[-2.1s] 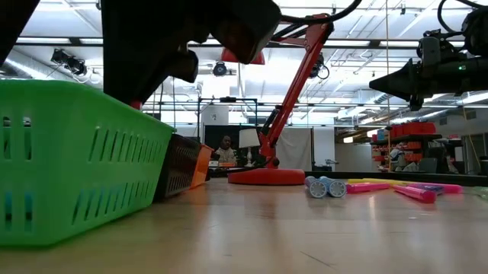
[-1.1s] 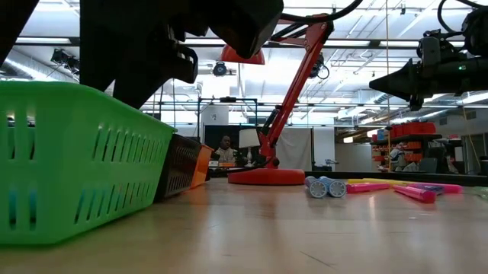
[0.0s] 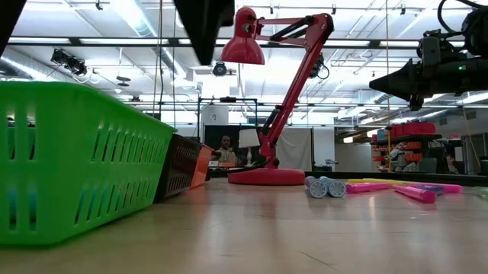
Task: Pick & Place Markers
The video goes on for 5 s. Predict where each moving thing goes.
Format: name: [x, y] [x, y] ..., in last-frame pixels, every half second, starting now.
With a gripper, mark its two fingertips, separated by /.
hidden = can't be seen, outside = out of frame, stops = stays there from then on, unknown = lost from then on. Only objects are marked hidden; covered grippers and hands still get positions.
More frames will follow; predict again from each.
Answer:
robot's left gripper: [216, 70]/[211, 47] [282, 12]/outside outside outside outside outside outside outside outside outside outside
robot's right gripper: [369, 85]/[369, 85] [369, 84]/[369, 85] [369, 85]/[369, 85] [369, 84]/[369, 85] [369, 84]/[369, 85] [369, 84]/[369, 85] [369, 85]/[369, 85] [369, 84]/[369, 84] [371, 61]/[371, 62] [377, 36]/[377, 37] [373, 1]/[373, 2]

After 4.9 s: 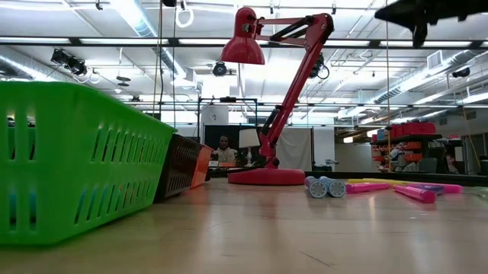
robot's right gripper: [373, 15]/[373, 16] outside outside/[372, 13] [392, 23]/[401, 38] [392, 12]/[408, 27] outside/[418, 6] outside outside [374, 20]/[414, 35] [342, 102]/[378, 113] [326, 153]/[357, 158]

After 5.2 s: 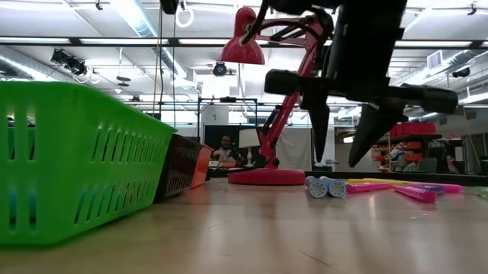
light blue marker: [332, 186] [332, 186] [338, 186] [349, 186] [402, 173] [433, 144] [395, 104] hidden hidden hidden hidden
pink marker: [368, 187] [368, 187] [368, 187] hidden [400, 190] stops
pink marker: [415, 193] [415, 193] [415, 193] [415, 193] [430, 194] [441, 195] stops
purple marker: [427, 189] [427, 189] [427, 189] [427, 189] [453, 191] [470, 193] stops
robot's right gripper: [322, 155]/[351, 160] [319, 162]/[348, 167] [330, 187]/[360, 192] [353, 193]/[367, 194] [410, 183]/[423, 183] [463, 139]/[478, 140] [421, 106]/[430, 112] outside outside outside outside

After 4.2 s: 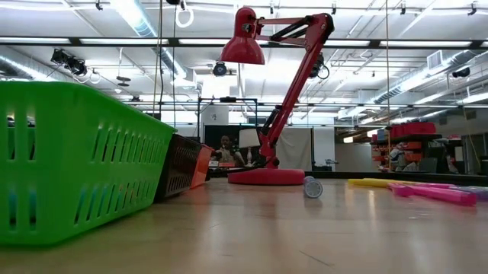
robot's left gripper: outside outside outside outside outside outside outside outside outside [71, 2]/outside [39, 28]/[31, 18]

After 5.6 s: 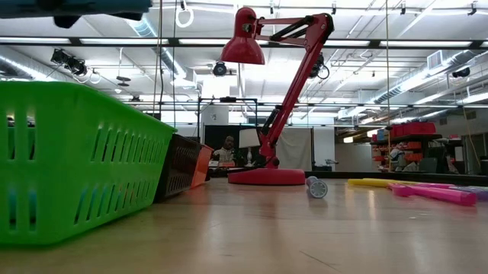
light blue marker: [67, 5] [75, 7] [80, 56] [84, 96] hidden hidden hidden hidden hidden hidden hidden
robot's left gripper: [76, 30]/[68, 20] [83, 39]/[74, 28] [91, 96]/[82, 90] [79, 142]/[69, 139] [55, 165]/[40, 163] [60, 166]/[5, 157] [109, 71]/[70, 31] outside outside outside outside

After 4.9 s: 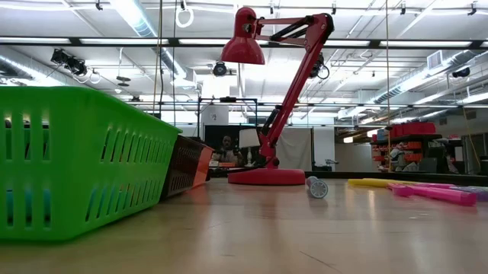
light blue marker: [316, 187] [316, 187] [316, 187] [316, 187] [316, 187] [316, 187] [316, 187] [316, 187] [319, 187] [321, 187] [319, 150]
robot's right gripper: outside outside outside outside outside [306, 9]/[346, 24] [307, 106]/[352, 112] [301, 165]/[343, 168] [305, 191]/[342, 193] [320, 193]/[331, 193] [334, 144]/[346, 145]

